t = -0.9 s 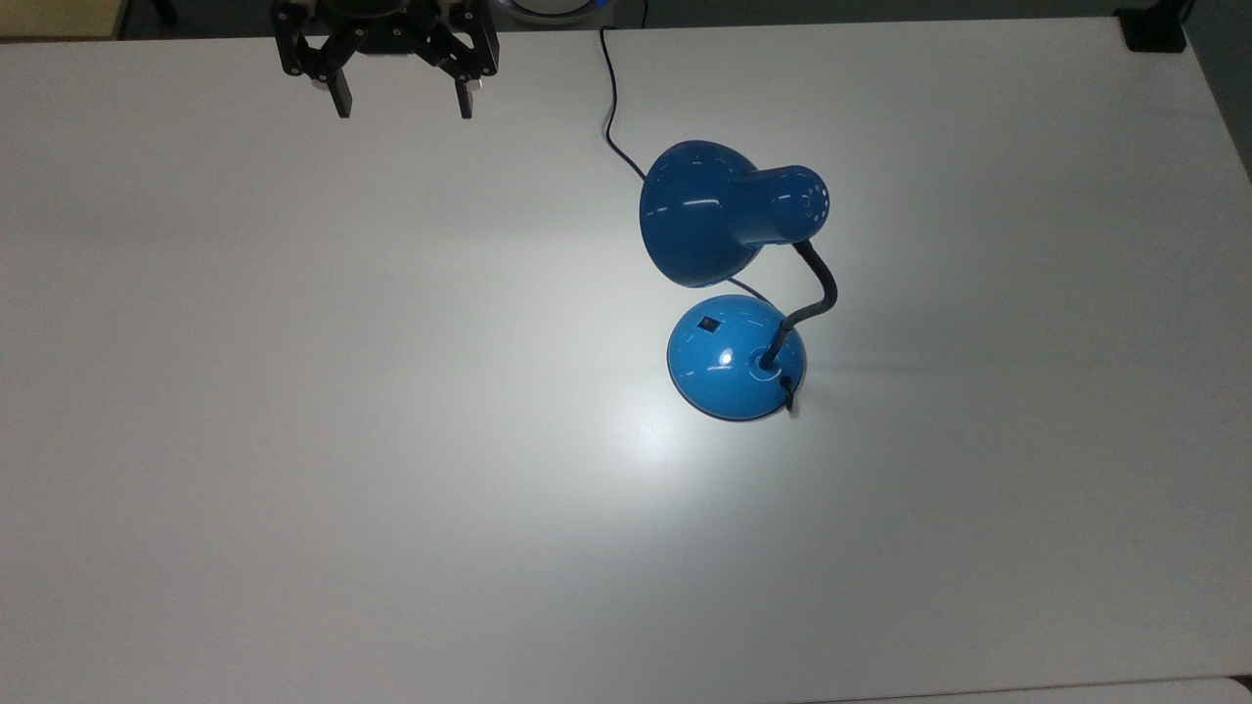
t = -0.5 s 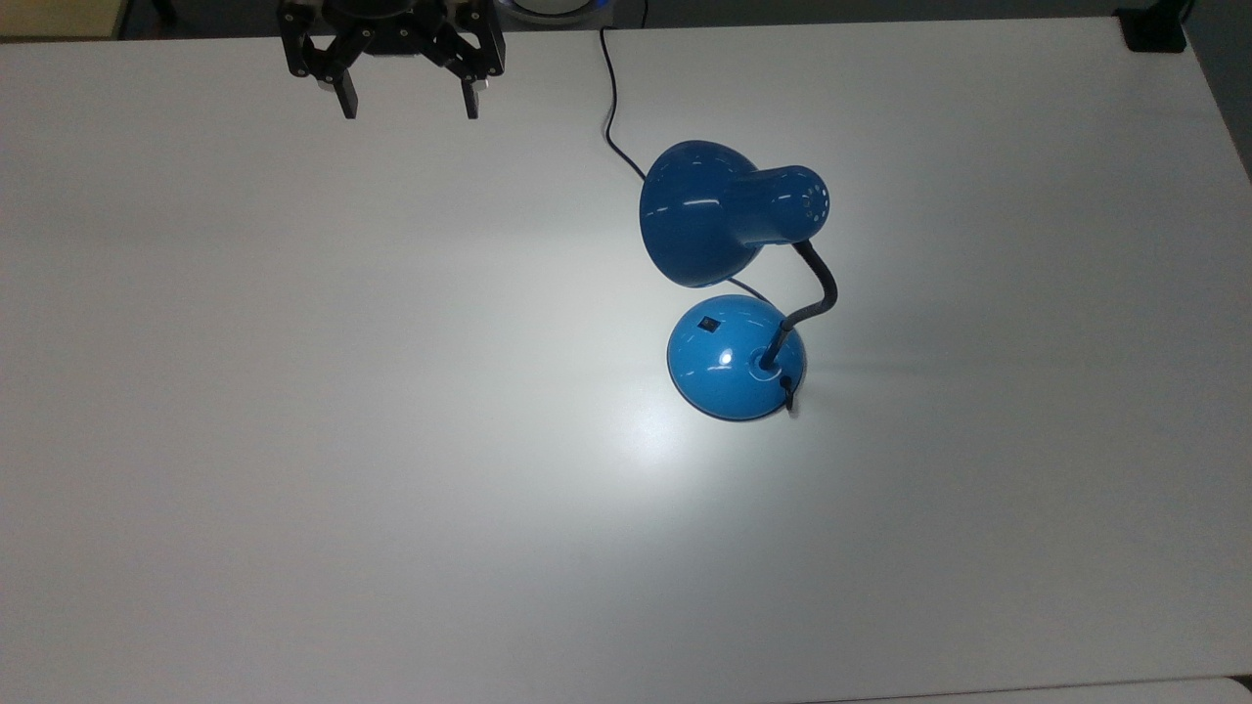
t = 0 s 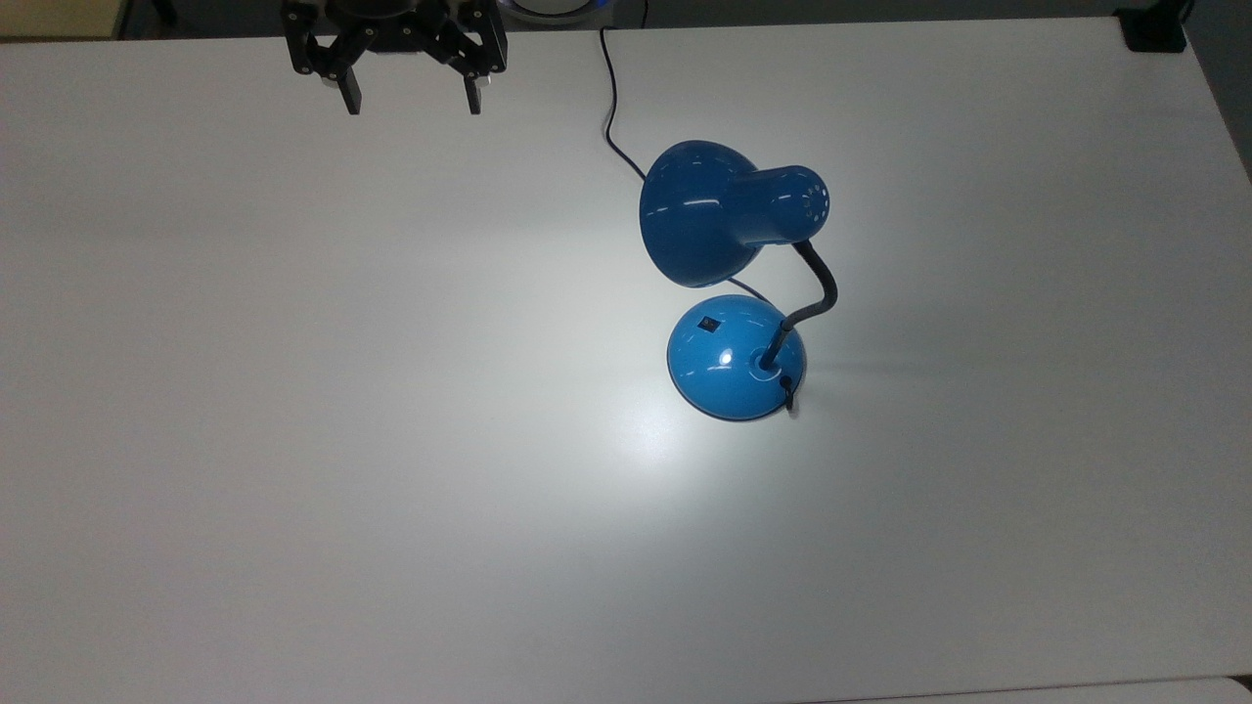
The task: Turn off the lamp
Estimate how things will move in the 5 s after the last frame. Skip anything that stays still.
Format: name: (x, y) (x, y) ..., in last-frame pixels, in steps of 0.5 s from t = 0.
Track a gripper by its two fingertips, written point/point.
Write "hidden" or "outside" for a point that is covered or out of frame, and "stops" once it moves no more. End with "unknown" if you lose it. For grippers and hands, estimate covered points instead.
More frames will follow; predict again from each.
gripper: (359, 107)/(468, 105) (357, 99)/(456, 67) (399, 151)/(479, 121) (546, 196)/(550, 195) (648, 241)/(649, 241) (675, 296)/(675, 296) (684, 315)/(685, 315) (694, 316)/(694, 316) (698, 321)/(699, 321) (704, 329)/(705, 329) (706, 329)/(707, 329)

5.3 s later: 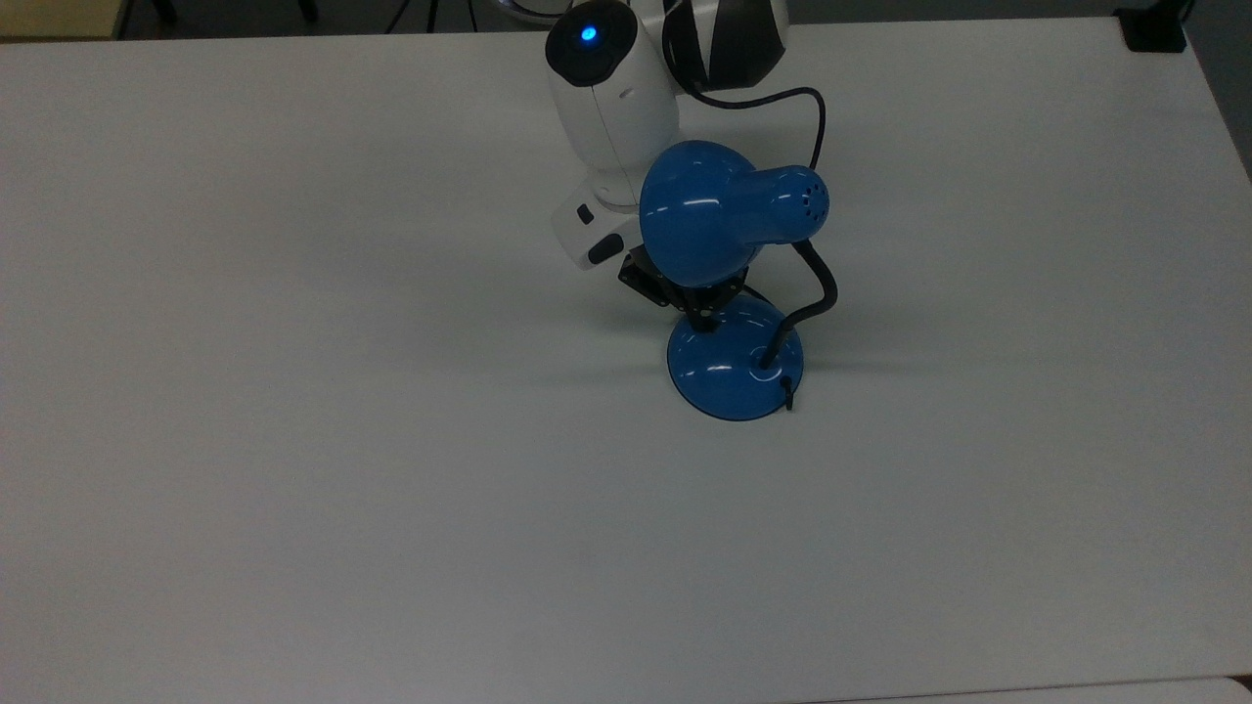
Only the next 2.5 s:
gripper: (706, 329)/(707, 329) (706, 330)/(706, 330) (693, 323)/(694, 323) (594, 265)/(609, 267) (428, 163)/(515, 170) (336, 87)/(446, 90)

